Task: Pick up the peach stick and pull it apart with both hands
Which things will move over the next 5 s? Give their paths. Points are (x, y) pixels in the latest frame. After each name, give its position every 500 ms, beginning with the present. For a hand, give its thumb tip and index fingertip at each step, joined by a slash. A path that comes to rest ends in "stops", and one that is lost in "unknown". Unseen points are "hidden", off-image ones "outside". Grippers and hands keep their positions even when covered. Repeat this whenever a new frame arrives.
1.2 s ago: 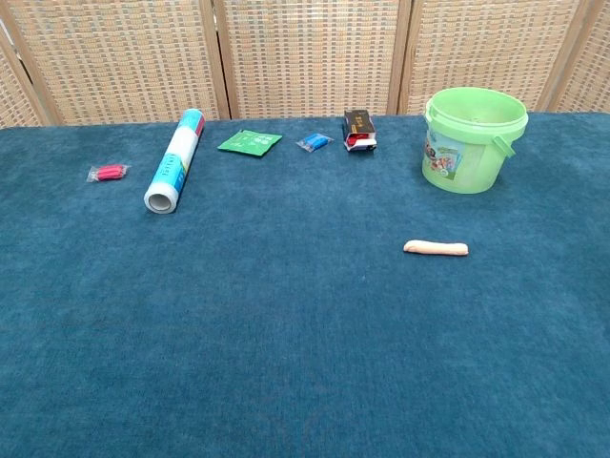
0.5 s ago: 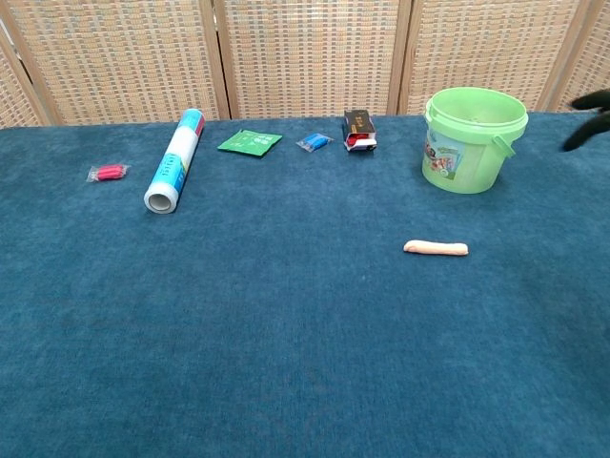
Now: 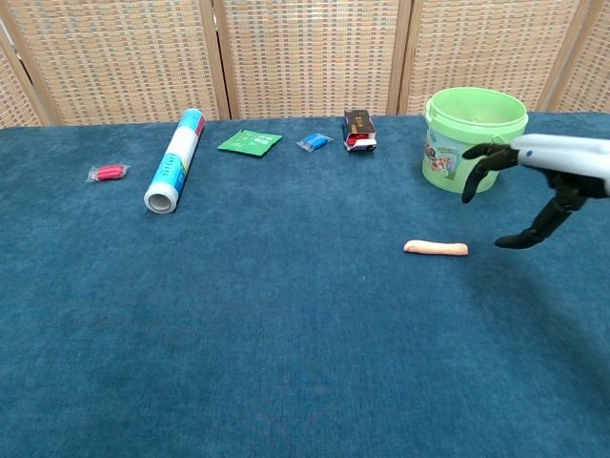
peach clay stick: (436, 248) (436, 248) (436, 248) (437, 248) (438, 250) (404, 222) (343, 161) (277, 121) (265, 133) (272, 139) (278, 141)
left robot hand: outside outside outside outside outside outside (52, 188)/(108, 59) (213, 166)/(260, 82) (240, 151)/(273, 95) (250, 153)/(274, 115) (264, 159)/(283, 128)
right robot hand: (497, 243)/(465, 201) (455, 247)/(440, 226) (449, 257)/(438, 239) (448, 258)/(441, 243) (451, 254)/(446, 243) (416, 228)/(413, 217) (356, 170)/(355, 158) (295, 136)/(295, 127) (283, 147)/(285, 137) (290, 152)/(291, 142) (295, 153)/(297, 143)

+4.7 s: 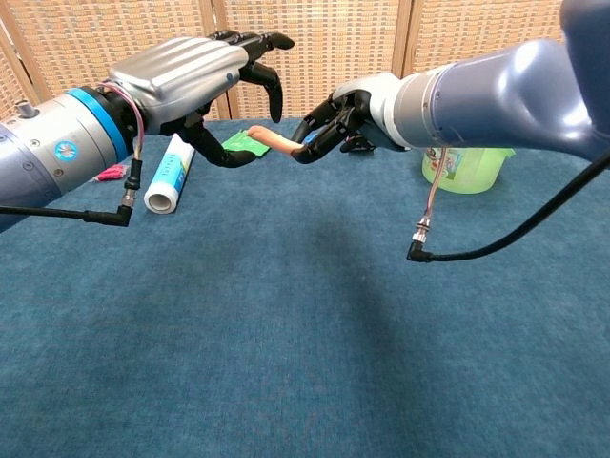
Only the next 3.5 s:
peach clay stick: (275, 141) (279, 140) (279, 142) (275, 141) (273, 137) (273, 129) (244, 95) (145, 9)
left robot hand: (254, 156)/(276, 120) (270, 161)/(287, 134) (282, 157)/(290, 140) (284, 153)/(286, 140) (282, 148)/(282, 136) (268, 132)/(268, 122) (221, 87)/(219, 78) (131, 9)/(127, 0)
right robot hand: (293, 154)/(295, 143) (296, 153)/(298, 142) (294, 158)/(297, 148) (294, 157)/(296, 147) (296, 156)/(299, 145) (313, 157)/(315, 147) (343, 162)/(345, 152) (399, 174)/(401, 163)

